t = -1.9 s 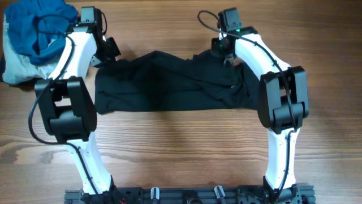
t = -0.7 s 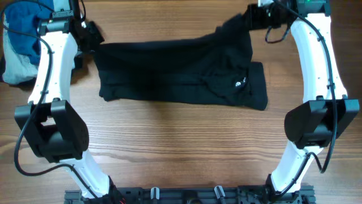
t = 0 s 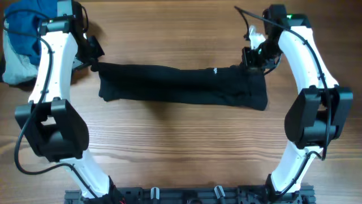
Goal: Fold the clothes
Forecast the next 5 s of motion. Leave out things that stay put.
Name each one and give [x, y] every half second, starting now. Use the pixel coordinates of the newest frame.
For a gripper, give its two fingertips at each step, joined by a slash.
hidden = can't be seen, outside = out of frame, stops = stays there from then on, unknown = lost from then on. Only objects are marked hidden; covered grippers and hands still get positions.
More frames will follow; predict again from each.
black shirt: [186, 86] [186, 86] [186, 86] [186, 86] [187, 86] [176, 83] [187, 85] [191, 86] [191, 86] [191, 86] [187, 87]
robot's left gripper: [93, 62]/[93, 62] [84, 74]/[103, 66] [91, 84]/[112, 73] [102, 90]/[116, 83] [110, 82]/[111, 82] [106, 66]/[106, 65] [154, 72]/[154, 72] [159, 77]/[184, 82] [160, 74]/[184, 76] [162, 74]/[187, 77] [164, 74]/[188, 78]
robot's right gripper: [242, 73]/[243, 73] [239, 67]/[256, 70] [231, 62]/[247, 64] [231, 62]/[247, 65] [231, 63]/[247, 66] [230, 62]/[248, 65] [231, 64]/[248, 67] [231, 64]/[248, 67] [232, 66]/[250, 70] [235, 84]/[252, 90] [223, 87]/[233, 90]

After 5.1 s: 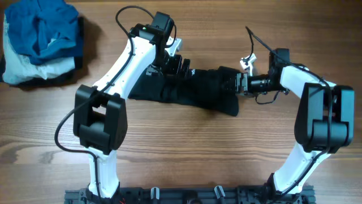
black shirt: [186, 88] [187, 87] [191, 85] [177, 83] [166, 83] [162, 87] [163, 87] [163, 87] [163, 87] [163, 87] [165, 76]
robot's left gripper: [164, 74]/[188, 78] [163, 74]/[187, 77] [143, 59]/[169, 59] [126, 57]/[153, 55] [87, 37]/[118, 32] [88, 40]/[119, 35] [89, 41]/[119, 36] [91, 47]/[121, 40] [119, 61]/[141, 56] [116, 62]/[138, 57] [116, 61]/[138, 56]
robot's right gripper: [222, 87]/[229, 90] [229, 85]/[230, 85] [241, 80]/[241, 80] [176, 66]/[176, 66] [150, 67]/[150, 67] [126, 85]/[127, 84] [110, 76]/[127, 64] [142, 71]/[164, 61] [179, 54]/[189, 52] [178, 64]/[179, 64] [168, 50]/[183, 47]

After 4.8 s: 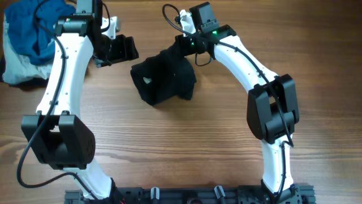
black shirt: [165, 76] [166, 76] [166, 76] [168, 73] [139, 53] [88, 27] [37, 2] hidden hidden [48, 7] [42, 16]
robot's left gripper: [116, 61]/[138, 56] [117, 67]/[138, 61] [140, 91]/[153, 82] [148, 79]/[148, 79] [131, 54]/[131, 53] outside outside outside outside outside [29, 20]/[29, 19]
robot's right gripper: [173, 48]/[173, 48] [204, 34]/[225, 38] [212, 36]/[233, 41] [212, 40]/[233, 44] [217, 43]/[239, 49] [217, 44]/[240, 51] [217, 46]/[240, 52] stops

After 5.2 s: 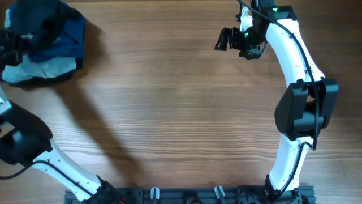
black shirt: [40, 23] [38, 29] stops
robot's left gripper: [30, 40]/[30, 40] [10, 65]/[9, 36] outside outside [28, 74]/[58, 60] [49, 62]/[86, 67] [58, 40]/[97, 54] [93, 76]/[128, 89] [94, 100]/[127, 106] [99, 107]/[129, 111] [99, 107]/[129, 111]
robot's right gripper: [216, 48]/[239, 54] [216, 48]/[239, 54] [214, 45]/[235, 50] [241, 14]/[273, 10] [269, 9]/[310, 6] stops

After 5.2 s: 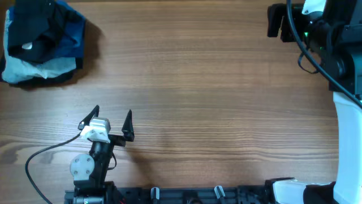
robot's right gripper: [269, 9]/[309, 7] [275, 12]/[318, 9] [282, 41]/[325, 34] [271, 85]/[307, 81] [261, 101]/[293, 99] [259, 104]/[288, 103] [261, 104]/[291, 104] stops

